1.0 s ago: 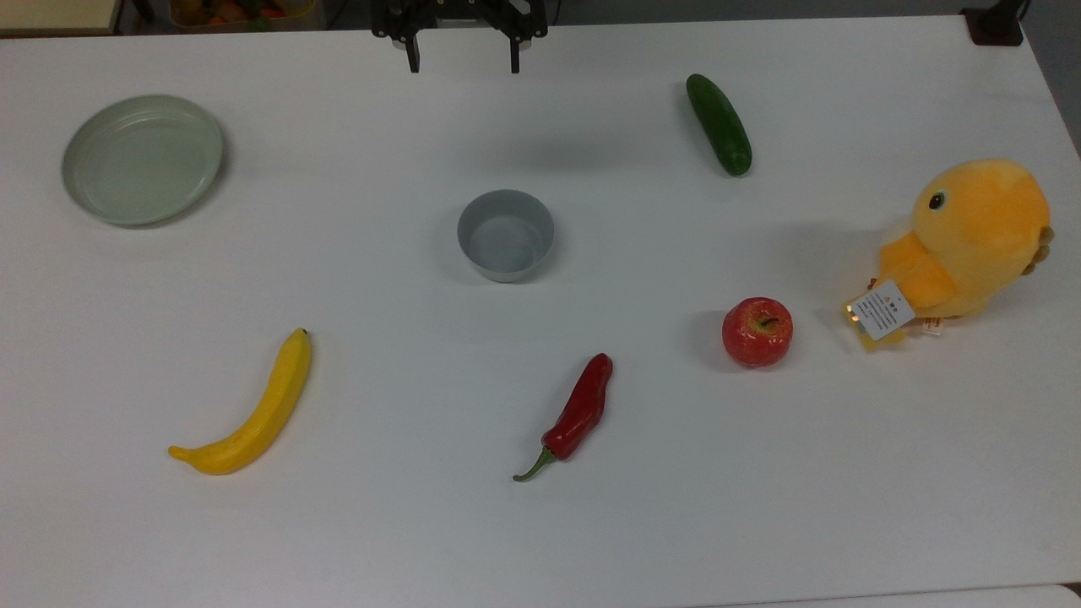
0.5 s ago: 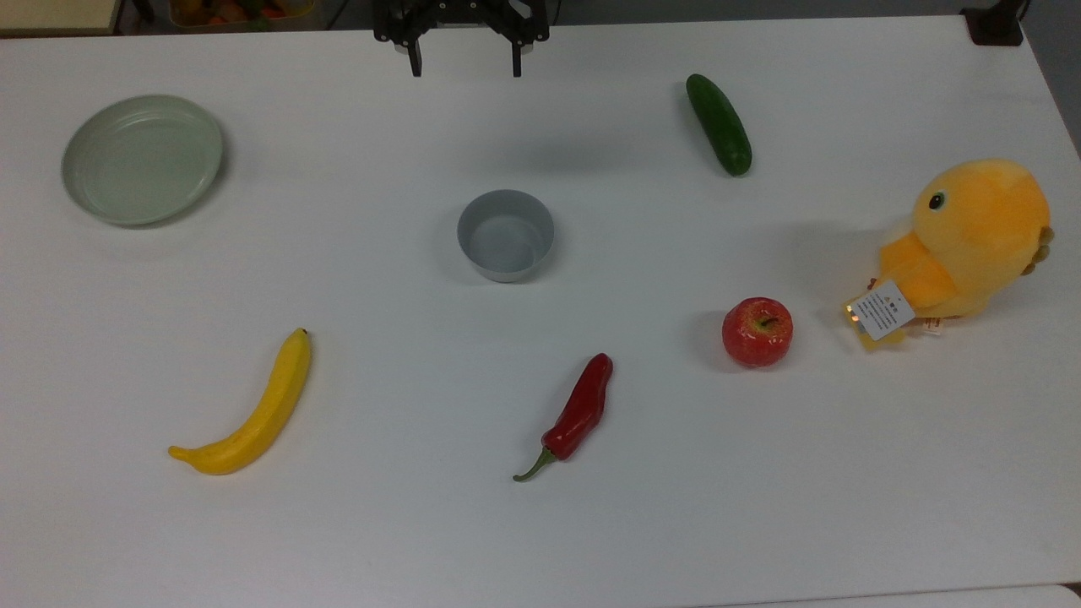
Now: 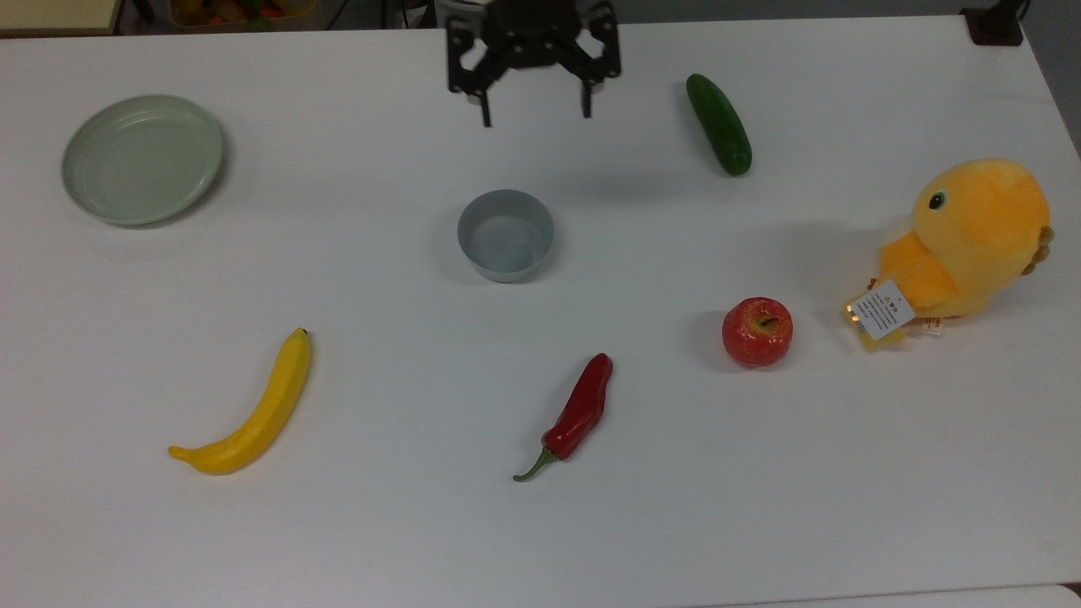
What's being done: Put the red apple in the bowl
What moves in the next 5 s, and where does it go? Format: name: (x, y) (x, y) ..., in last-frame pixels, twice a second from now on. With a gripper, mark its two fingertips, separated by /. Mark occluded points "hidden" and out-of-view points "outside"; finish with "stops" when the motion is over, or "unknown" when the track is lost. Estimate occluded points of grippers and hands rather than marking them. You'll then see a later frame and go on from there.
red apple: (757, 333) (757, 333) (757, 333) (757, 333) (757, 333) (757, 333) (758, 333) (756, 334) (755, 334) (718, 292) (638, 217)
gripper: (495, 122)/(586, 114) (614, 187)/(700, 173) (679, 244)/(763, 233) (714, 287)/(796, 273) (735, 316)/(814, 300) (734, 324)/(812, 308) (729, 336)/(804, 319) (733, 345)/(790, 331) (736, 346)/(790, 334) (700, 311)/(762, 301) (610, 220)/(672, 218)

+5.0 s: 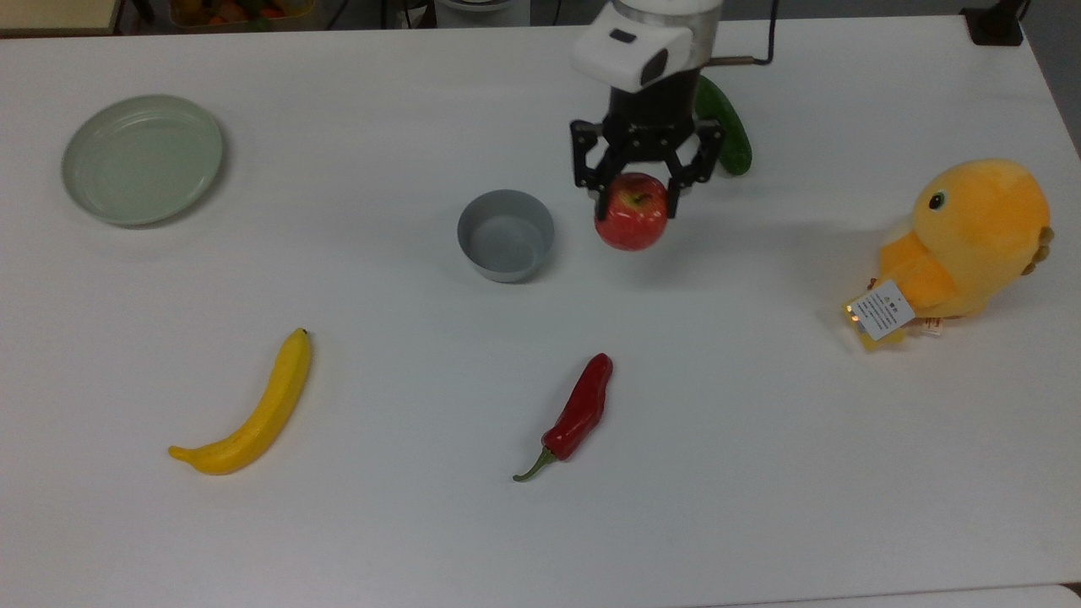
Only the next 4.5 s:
red apple: (632, 211) (576, 183) (555, 184) (545, 191) (526, 207) (507, 224) (496, 232) stops
gripper: (604, 215)/(666, 213) (547, 184)/(609, 187) (526, 186)/(587, 191) (518, 189)/(576, 193) (500, 206)/(555, 210) (485, 205)/(559, 212) (484, 206)/(560, 213) (469, 156)/(547, 168) (439, 94)/(522, 107) (425, 95)/(509, 107)

